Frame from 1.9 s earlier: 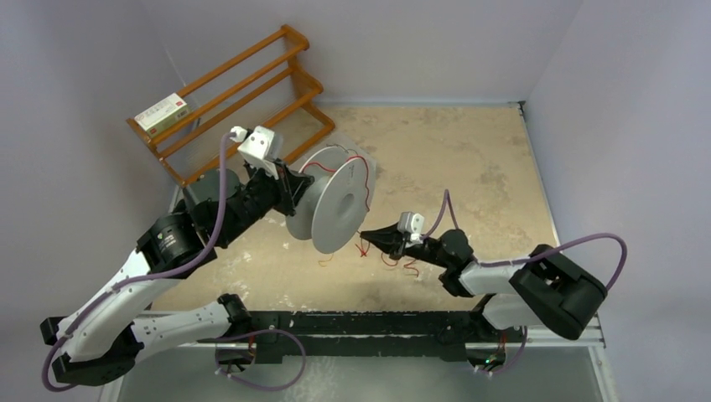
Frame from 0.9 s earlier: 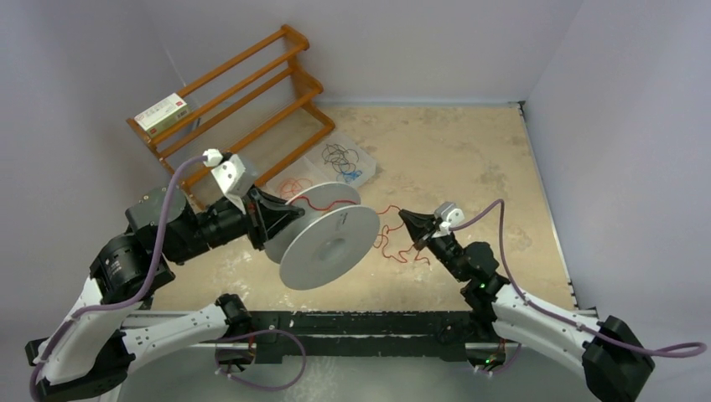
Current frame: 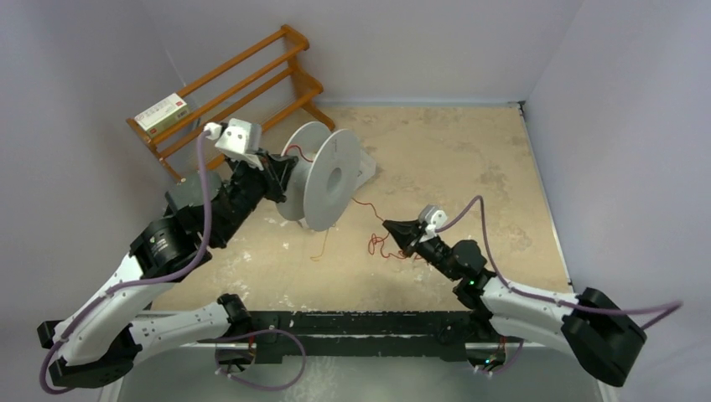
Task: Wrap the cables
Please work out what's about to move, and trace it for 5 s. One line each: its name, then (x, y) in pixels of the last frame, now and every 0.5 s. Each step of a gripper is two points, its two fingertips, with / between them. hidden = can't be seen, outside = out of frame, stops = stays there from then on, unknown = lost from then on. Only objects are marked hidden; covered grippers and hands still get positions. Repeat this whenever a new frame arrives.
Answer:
white plastic spool: (318, 175) (322, 161) (320, 175) (320, 199) (324, 214) (325, 233) (328, 228) (325, 204) (328, 181) (329, 165) (331, 163)
thin red cable: (361, 213) (340, 218) (334, 224) (343, 227) (352, 224) (360, 234) (357, 241) (353, 221) (354, 199) (352, 188) (354, 185)
robot's left gripper: (294, 155)/(296, 155) (299, 142)/(302, 142) (304, 153)/(306, 154) (305, 175)/(307, 176) (325, 191)/(327, 193) (327, 208)/(328, 210) (323, 205)/(324, 207) (315, 175)/(317, 177) (313, 150)/(315, 152) (305, 135)/(307, 136) (309, 132)/(311, 134)
robot's right gripper: (382, 222)/(382, 222) (334, 225)/(334, 225) (321, 207)/(321, 207) (340, 197)/(340, 196) (367, 179)/(367, 179) (373, 196)/(373, 196) (384, 206)/(386, 203) (388, 220)/(410, 200) (380, 234)/(401, 212) (369, 227)/(390, 204) (356, 212)/(377, 190)

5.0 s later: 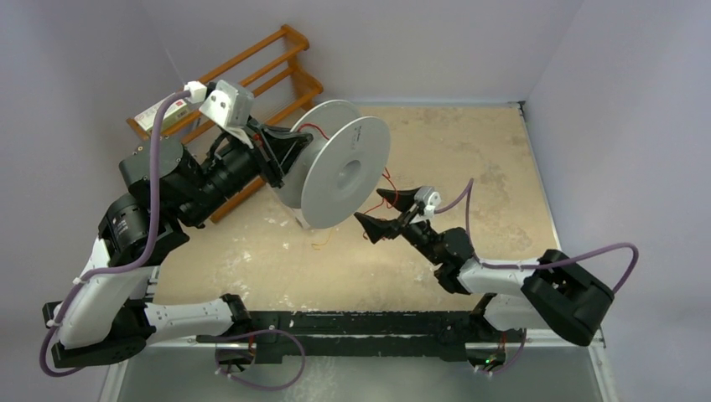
white plastic spool: (331, 163) (329, 160) (329, 140) (327, 153) (326, 175) (328, 209) (337, 236) (331, 238) (322, 225) (337, 199) (345, 172)
thin red cable: (354, 184) (352, 181) (338, 181) (337, 194) (340, 211) (358, 220) (375, 228) (373, 231) (354, 233) (344, 212) (342, 184)
robot's left gripper: (309, 132)/(311, 133) (305, 129)/(307, 130) (303, 111)/(306, 111) (312, 116)/(314, 117) (316, 153)/(318, 154) (324, 180)/(326, 181) (351, 217)/(352, 219) (320, 211)/(321, 214) (304, 192)/(306, 193) (322, 171)/(325, 172) (319, 140)/(321, 140)
robot's right gripper: (355, 211)/(376, 189) (359, 200)/(359, 200) (335, 240)/(335, 240) (312, 263)/(312, 263) (329, 233)/(329, 233) (384, 205)/(384, 205) (408, 193)/(408, 193) (418, 211)/(418, 211) (375, 234)/(376, 234) (343, 235)/(343, 235) (347, 228)/(353, 224)

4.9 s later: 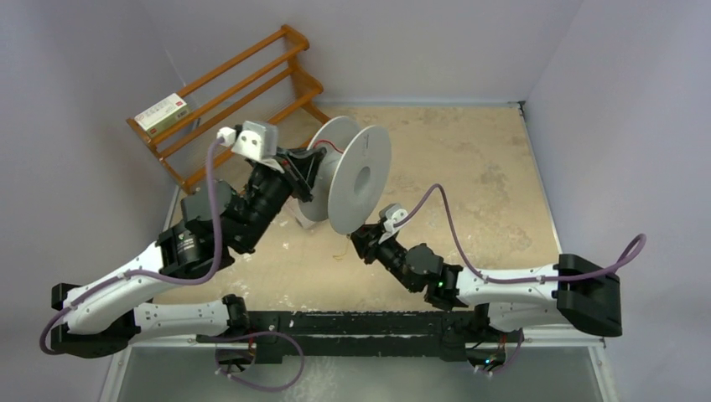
white plastic spool: (344, 174) (345, 158) (341, 148) (340, 151) (342, 153) (341, 153) (340, 149) (341, 144) (337, 152) (331, 160) (324, 167)
thin red cable: (342, 187) (340, 166) (336, 156) (336, 157) (338, 159) (337, 159) (337, 163) (341, 169) (344, 174) (344, 177) (346, 180)
robot's left gripper: (322, 146)/(324, 146) (315, 128)/(317, 129) (312, 119)/(314, 120) (312, 122)/(314, 122) (314, 123)/(316, 124) (312, 123)/(314, 124) (311, 123)/(314, 123) (317, 118)/(320, 118) (329, 122)/(331, 123) (329, 138)/(331, 139) (315, 147)/(317, 148)
robot's right gripper: (346, 228)/(350, 225) (357, 229)/(376, 215) (374, 231)/(399, 211) (360, 228)/(380, 203) (344, 217)/(359, 192) (343, 209)/(349, 197) (343, 204)/(343, 204) (335, 252)/(335, 252) (339, 263)/(339, 263) (345, 245)/(345, 245) (393, 192)/(394, 192)

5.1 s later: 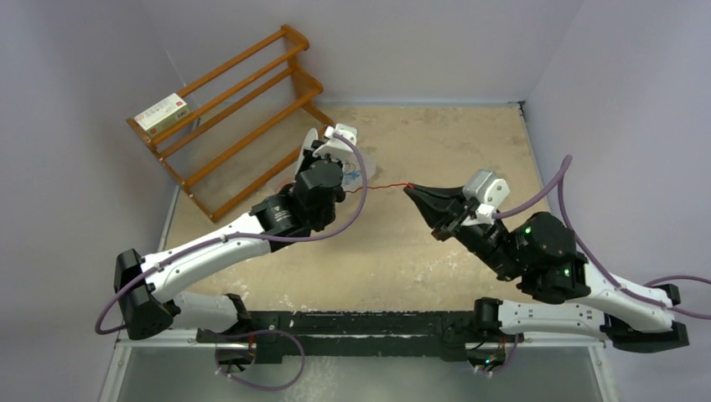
white plastic spool: (321, 167) (323, 213) (323, 227) (307, 224) (320, 208) (338, 187) (338, 177) (337, 182) (365, 196) (377, 211) (393, 215)
thin red cable: (348, 180) (351, 204) (350, 212) (326, 214) (330, 205) (340, 189) (339, 181) (338, 185) (363, 201) (375, 216) (388, 221)
robot's left gripper: (311, 148)/(313, 149) (334, 175)/(335, 177) (322, 202)/(324, 204) (287, 206)/(288, 208) (302, 179)/(304, 181) (334, 155)/(336, 156) (322, 157)/(324, 157) (316, 170)/(318, 169) (339, 189)/(341, 188) (356, 206)/(357, 206) (369, 214)/(371, 214)
robot's right gripper: (405, 184)/(405, 184) (417, 171)/(417, 171) (422, 166)/(422, 165) (398, 189)/(399, 189) (361, 228)/(361, 228) (336, 234)/(337, 234) (331, 228)/(331, 228) (343, 228)/(343, 227) (374, 233)/(375, 232) (388, 246)/(388, 246) (398, 248)/(398, 248)

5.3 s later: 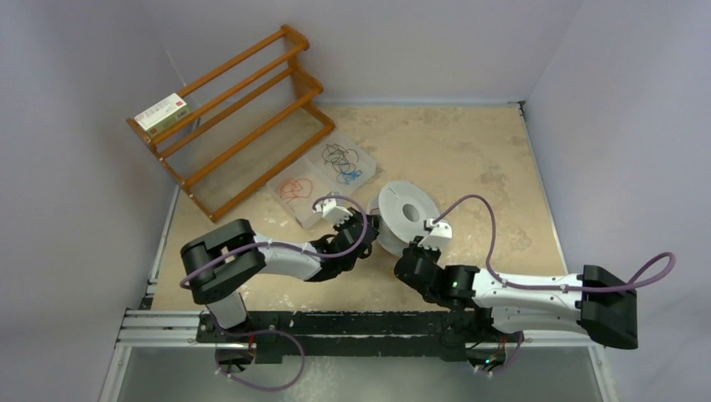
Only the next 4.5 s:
white plastic spool: (404, 218) (410, 221) (410, 223) (415, 222) (424, 221) stops
thin red cable: (398, 224) (403, 228) (403, 229) (408, 230) (413, 231) (411, 232) (407, 234) stops
robot's left gripper: (377, 219)/(379, 218) (380, 228)/(383, 226) (379, 234)/(386, 230) (378, 238)/(390, 234) (366, 247)/(383, 244) (356, 238)/(375, 238) (337, 213)/(357, 214) (304, 170)/(330, 172) (264, 167)/(292, 165) (249, 171)/(279, 169)
robot's right gripper: (405, 249)/(405, 249) (409, 252)/(415, 254) (409, 252)/(417, 254) (406, 251)/(416, 255) (404, 251)/(416, 256) (392, 250)/(407, 253) (381, 242)/(399, 242) (396, 188)/(420, 188) (438, 153)/(471, 161) (451, 162)/(484, 170)

